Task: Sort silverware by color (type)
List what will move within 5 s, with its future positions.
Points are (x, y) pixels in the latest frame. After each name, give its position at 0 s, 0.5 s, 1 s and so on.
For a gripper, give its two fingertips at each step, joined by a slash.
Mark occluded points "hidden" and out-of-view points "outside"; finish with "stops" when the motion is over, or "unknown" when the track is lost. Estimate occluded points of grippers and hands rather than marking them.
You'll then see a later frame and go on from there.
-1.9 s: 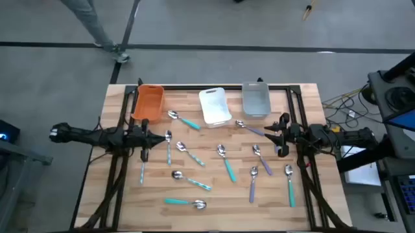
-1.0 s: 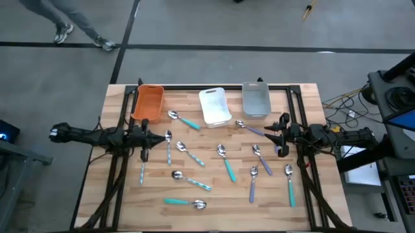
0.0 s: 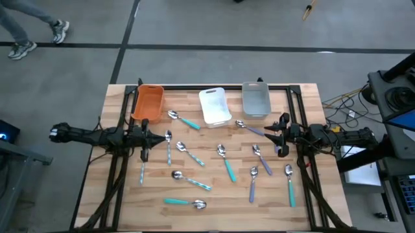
robot's left gripper: (166, 139)/(166, 139) (166, 139)/(166, 139) (166, 139)/(166, 139) (166, 139)/(166, 139) (164, 136)/(164, 136) (163, 132)/(163, 132) (168, 135)/(168, 135) (170, 133)/(170, 133) (173, 112)/(173, 112) (181, 107)/(181, 107) (181, 108)/(181, 108)
robot's right gripper: (261, 136)/(261, 131) (261, 136)/(261, 131) (261, 136)/(261, 131) (261, 136)/(261, 131) (261, 134)/(261, 131) (260, 129)/(260, 126) (256, 128)/(258, 125) (257, 124)/(259, 121) (254, 131)/(257, 128) (261, 150)/(265, 147) (262, 152)/(266, 149)

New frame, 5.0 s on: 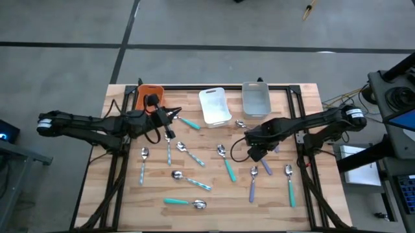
purple-handled spoon: (263, 160) (263, 160) (263, 160) (261, 159) (254, 153) (247, 148) (235, 131) (222, 111) (213, 99) stops
robot's left gripper: (181, 108)/(181, 108) (181, 107)/(181, 107) (181, 107)/(181, 107) (181, 107)/(181, 107) (181, 107)/(181, 107) (181, 107)/(181, 107) (181, 107)/(181, 107) (176, 101)/(176, 101) stops
robot's right gripper: (262, 152)/(266, 149) (262, 157)/(265, 154) (262, 162)/(266, 157) (259, 162)/(263, 157) (258, 158)/(259, 157) (247, 149)/(248, 149) (223, 125)/(223, 124) (217, 108)/(218, 108) (211, 100)/(211, 100) stops

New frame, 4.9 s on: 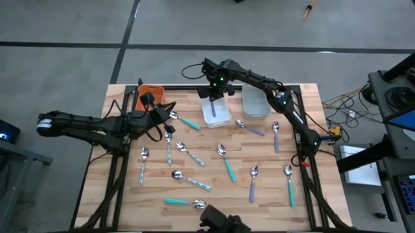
purple-handled spoon: (212, 102) (212, 103) (212, 106) (212, 108) stops
robot's left gripper: (175, 102)/(175, 102) (175, 102)/(175, 102) (175, 102)/(175, 102) (175, 102)/(175, 102) (175, 102)/(175, 102) (175, 102)/(175, 102) (175, 102)/(175, 102) (175, 102)/(175, 102) (177, 112)/(177, 112) (182, 129)/(182, 129) (189, 143)/(189, 143)
robot's right gripper: (211, 101)/(212, 101) (211, 102)/(211, 102) (211, 106)/(212, 105) (211, 108)/(212, 108) (211, 109)/(212, 109) (211, 109)/(212, 109) (206, 106)/(211, 106) (207, 98)/(210, 95) (205, 115)/(206, 110) (214, 130)/(215, 125) (226, 125)/(226, 120)

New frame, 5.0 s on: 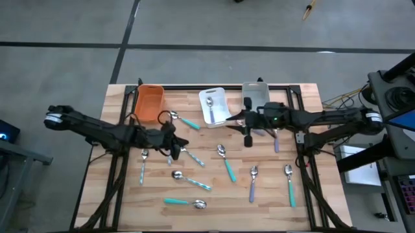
robot's left gripper: (189, 143)/(189, 143) (189, 156)/(189, 156) (178, 162)/(178, 162) (174, 160)/(174, 160) (171, 154)/(171, 154) (170, 148)/(170, 148) stops
robot's right gripper: (226, 125)/(226, 120) (232, 121)/(232, 116) (231, 119)/(231, 116) stops

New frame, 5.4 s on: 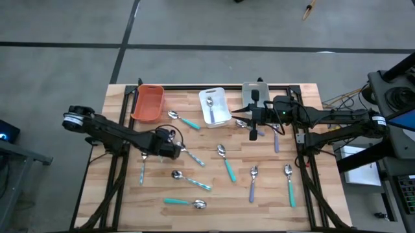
blue-and-white patterned spoon: (167, 146) (164, 131) (159, 116) (150, 105) (146, 102) (147, 102) (148, 102) stops
robot's left gripper: (168, 145)/(168, 145) (168, 134)/(168, 134) (160, 114)/(160, 114) (149, 102)/(149, 102) (147, 104)/(147, 104) (148, 104)/(148, 104) (149, 105)/(149, 105) stops

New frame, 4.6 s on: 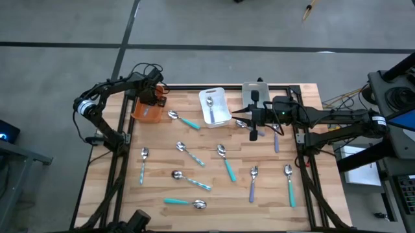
robot's left gripper: (150, 105)/(151, 105) (150, 106)/(151, 106) (149, 104)/(153, 105) (165, 103)/(168, 105) (180, 107)/(182, 110) (178, 109)/(180, 112) (181, 124)/(182, 127) (192, 116)/(194, 120) (196, 118)/(197, 122) (199, 110)/(199, 116) (202, 137)/(202, 141)
robot's right gripper: (231, 117)/(232, 114) (231, 117)/(232, 114) (231, 117)/(232, 114) (232, 118)/(232, 115) (234, 128)/(234, 126) (234, 132)/(235, 130) (261, 138)/(263, 137) (259, 136)/(261, 135) (262, 152)/(267, 149) (263, 146)/(267, 144) (243, 157)/(247, 154)

